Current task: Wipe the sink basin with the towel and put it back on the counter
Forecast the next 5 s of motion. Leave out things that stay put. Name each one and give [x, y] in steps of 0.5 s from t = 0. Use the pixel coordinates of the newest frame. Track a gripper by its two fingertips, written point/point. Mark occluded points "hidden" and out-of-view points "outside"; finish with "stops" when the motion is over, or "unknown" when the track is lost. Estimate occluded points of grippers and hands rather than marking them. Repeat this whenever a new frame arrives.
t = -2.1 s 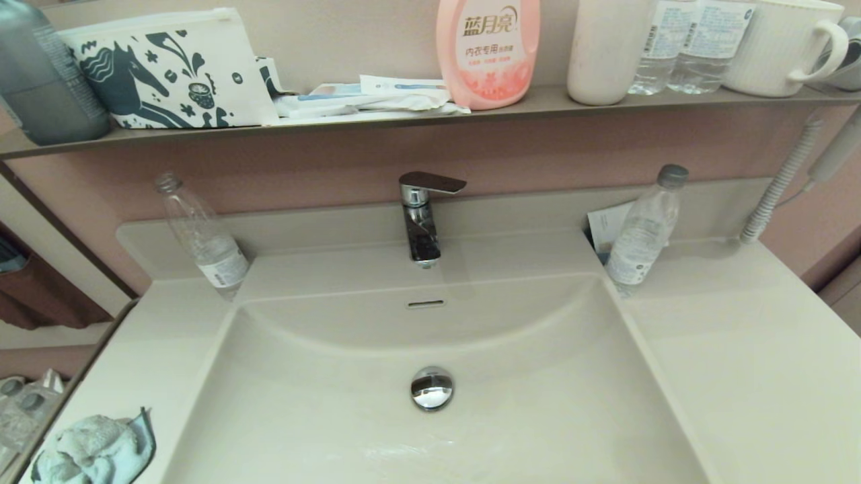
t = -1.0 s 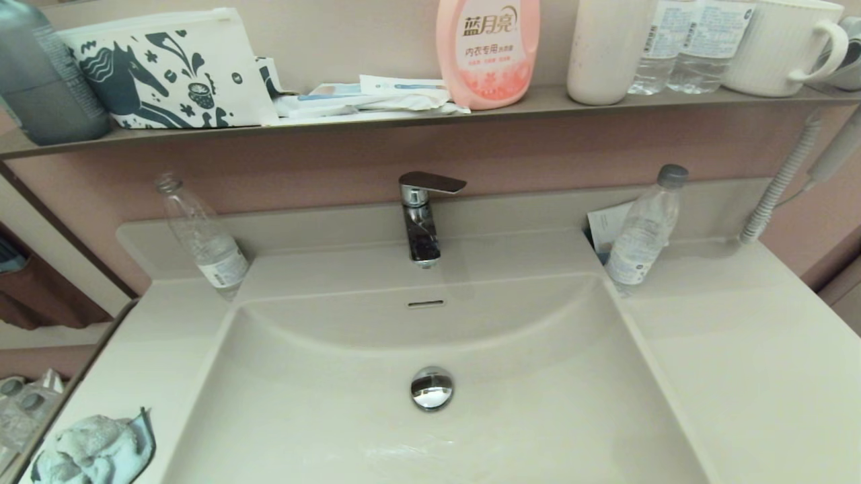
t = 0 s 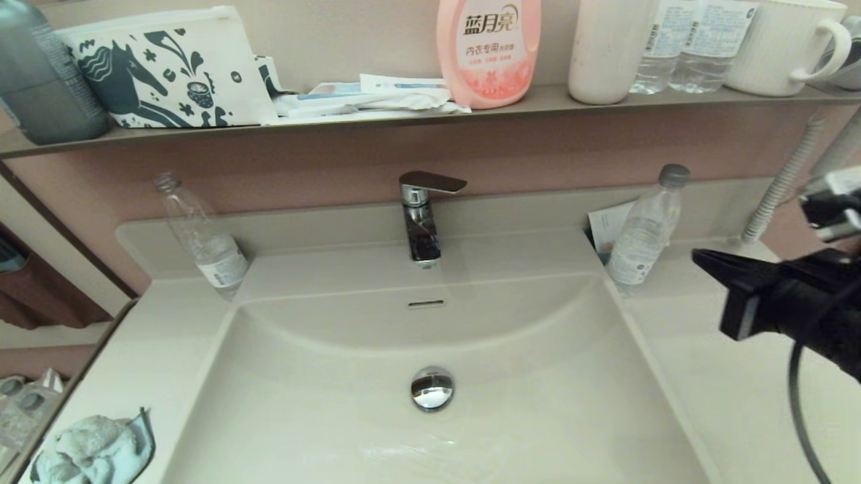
robot's right gripper: [685, 255]/[687, 255] [527, 220]/[528, 219] [444, 205]/[445, 204] [420, 175]/[422, 174] [415, 171]/[416, 171] [416, 191]/[417, 190] [412, 151]/[413, 150] [423, 155]/[424, 154] [423, 176]/[424, 176] [437, 182]/[438, 182] [552, 215]/[553, 215]

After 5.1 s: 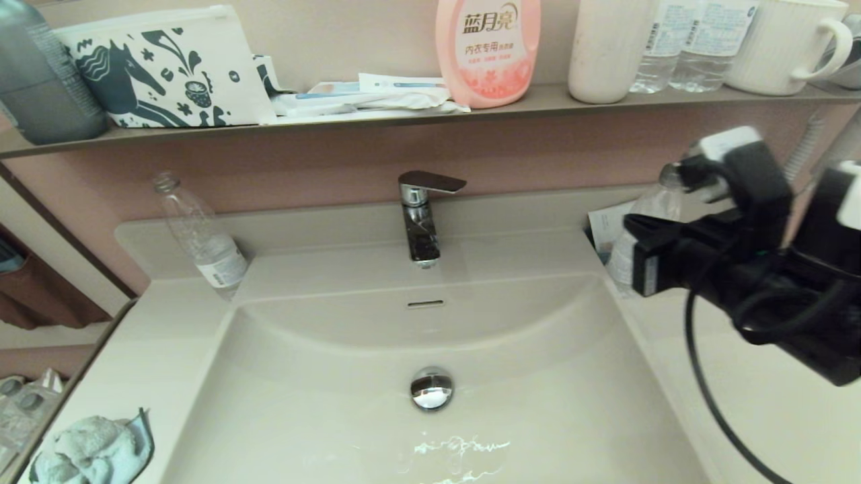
robot's left gripper: outside outside outside outside outside outside outside outside [51, 463]/[53, 463] [50, 435]/[93, 430] [19, 455]/[104, 435]
robot's right gripper: [616, 219]/[617, 218] outside outside outside outside outside stops

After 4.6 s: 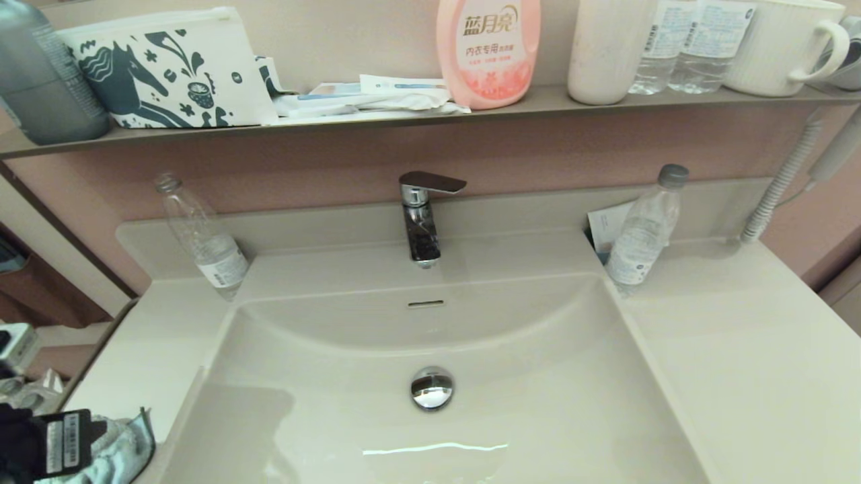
light blue towel: [94, 453] [96, 453] [95, 453] [80, 454] [99, 450] [185, 440] [270, 430] [328, 410] [373, 391] [412, 380] [450, 375]
robot's left gripper: [43, 438]/[99, 429] [18, 461]/[107, 439] [26, 468]/[120, 441] [41, 459]/[80, 447] [13, 412]/[22, 410] [90, 394]/[99, 393] [252, 385]/[259, 385] [333, 379]/[338, 379] [372, 362]/[377, 361] [414, 366]/[419, 366] [460, 366]/[465, 367]

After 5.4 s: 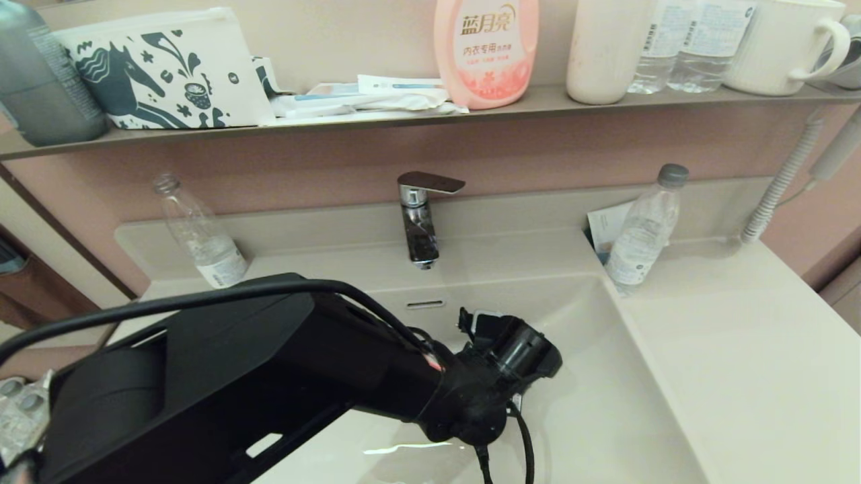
light blue towel: [486, 386] [420, 399] [353, 413] [359, 411] [413, 400] [467, 388] [471, 428] [392, 442] [307, 401] [298, 357] [337, 352]
robot's left gripper: [481, 384]/[486, 385] [435, 436]/[440, 437] [342, 435]/[348, 437] [342, 370]/[346, 372] [409, 380]/[414, 381] [477, 378]/[483, 379] [485, 407]/[490, 408] [398, 440]/[404, 442] [302, 383]/[307, 384] [287, 331]/[292, 332] [333, 325]/[339, 327]

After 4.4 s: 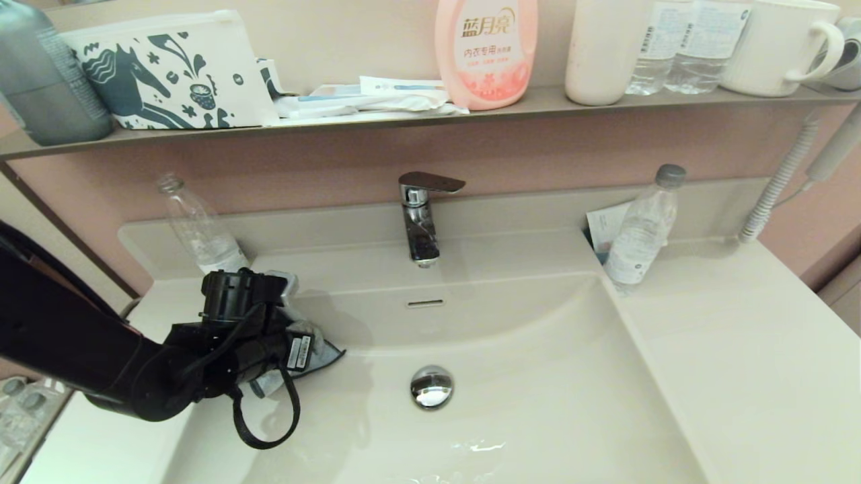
light blue towel: [291, 358] [329, 353] [368, 348] [401, 343] [366, 342] [330, 341] [296, 338] [280, 334] [273, 378] [229, 402] [161, 407]
robot's left gripper: [285, 333]/[290, 334] [321, 323]/[326, 323] [377, 324]/[383, 325] [411, 306]/[416, 307] [374, 306]/[379, 307] [325, 310]/[330, 310] [270, 303]/[275, 303] [232, 322]/[237, 322] [221, 374]/[227, 374] [194, 428]/[201, 428] [130, 418]/[138, 419]

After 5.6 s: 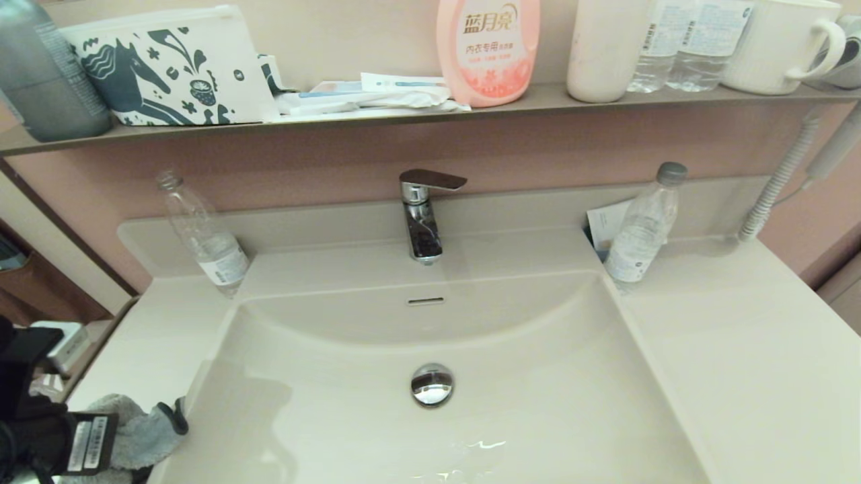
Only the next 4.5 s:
light blue towel: [126, 437] [134, 443] [141, 449] [145, 450] [148, 436] [176, 392] [200, 346] [210, 338] [104, 406] [40, 458]
robot's left gripper: [92, 427]/[101, 427] [94, 442]/[102, 443] [104, 415]/[113, 415] [136, 451]/[144, 450] [172, 413]/[180, 413] [213, 364]/[219, 363] [245, 320]/[251, 319] [229, 309]/[235, 308] [25, 356]/[35, 355] outside

